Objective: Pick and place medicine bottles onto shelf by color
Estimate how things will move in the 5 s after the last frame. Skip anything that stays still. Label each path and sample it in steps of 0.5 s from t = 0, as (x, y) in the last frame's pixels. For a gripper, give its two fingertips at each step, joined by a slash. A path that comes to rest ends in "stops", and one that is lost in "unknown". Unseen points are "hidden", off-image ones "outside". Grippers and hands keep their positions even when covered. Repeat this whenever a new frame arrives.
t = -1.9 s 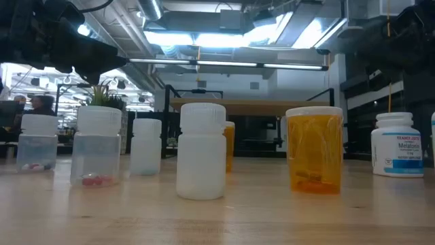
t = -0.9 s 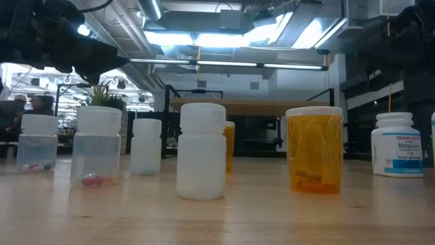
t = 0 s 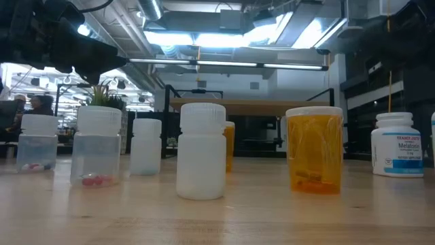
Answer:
small white melatonin bottle: (397, 145) (397, 145) (397, 145) (397, 145) (397, 145) (397, 145) (397, 145) (397, 145) (396, 145) (396, 145) (382, 132)
robot's right gripper: (363, 39)/(361, 41) outside outside (376, 3)/(365, 24) (389, 49)/(371, 65) (387, 75)/(366, 86) (404, 91)/(378, 100) (423, 88)/(394, 95) (413, 118)/(386, 120) (406, 129)/(381, 128) (400, 128)/(383, 128)

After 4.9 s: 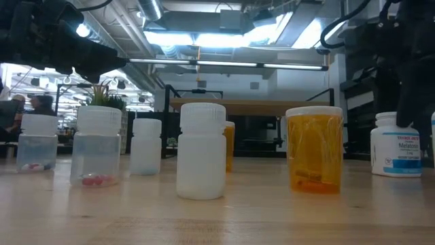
small white melatonin bottle: (396, 145) (328, 78) (294, 61) (284, 79) (284, 91) stops
robot's right gripper: (400, 128)/(383, 128) (343, 64)/(334, 65) (286, 25)/(286, 23) (282, 73)/(282, 74) (284, 85)/(286, 88) (283, 81)/(286, 84) (290, 50)/(291, 60) (287, 83)/(287, 84) (283, 84)/(283, 84) (285, 91)/(285, 91) (281, 90)/(281, 90)

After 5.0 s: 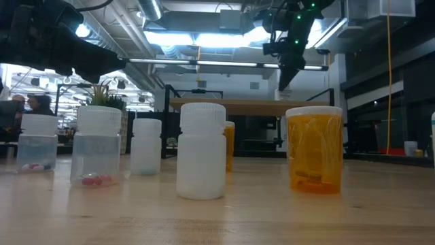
larger white bottle with blue label: (434, 139) (434, 139) (434, 139) (434, 139) (434, 139) (434, 139) (434, 139) (434, 139) (433, 132) (399, 85) (286, 16)
robot's left gripper: (125, 64)/(117, 58) (125, 64)/(117, 57) (125, 65)/(117, 58) (125, 66)/(117, 58) (125, 66)/(117, 58) (125, 68)/(117, 61) (125, 69)/(117, 62) (124, 73)/(117, 66) stops
robot's right gripper: (281, 90)/(281, 90) (310, 62)/(310, 65) (404, 18)/(403, 25) outside outside outside outside outside outside (425, 52)/(389, 63) outside/(289, 1)

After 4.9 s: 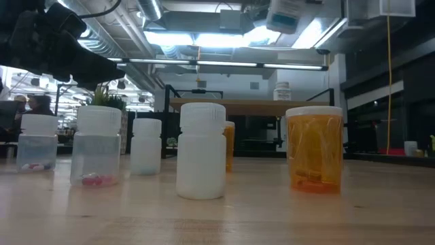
larger white bottle with blue label: (285, 10) (290, 40) (294, 70) (295, 83) (293, 83) (291, 84) (290, 87) (293, 86) stops
robot's right gripper: outside/(286, 0) (301, 32)/(298, 35) (300, 74)/(297, 76) (295, 79)/(291, 81) (292, 78)/(290, 79) (293, 72)/(293, 73) (291, 76)/(294, 77) (293, 77)/(296, 77) (291, 76)/(296, 77) (295, 61)/(302, 64) (306, 74)/(310, 75)

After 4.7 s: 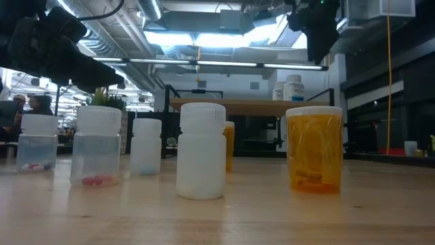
larger white bottle with blue label: (294, 89) (293, 89) (293, 90) (292, 90) (292, 90) (292, 90) (292, 91) (292, 91) (291, 90) (287, 90) (285, 90)
robot's right gripper: (312, 61)/(319, 64) (302, 82)/(305, 82) (295, 81)/(297, 81) (282, 76)/(285, 77) (291, 85)/(294, 84) (288, 90)/(291, 89) (309, 78)/(311, 77) (312, 76)/(315, 75) (309, 87)/(313, 87) (299, 87)/(302, 87) (305, 87)/(308, 88)

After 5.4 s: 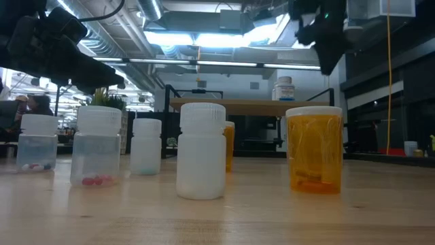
robot's right gripper: (328, 72)/(332, 73) (374, 29)/(376, 34) (424, 47)/(422, 55) outside outside outside outside outside outside outside outside

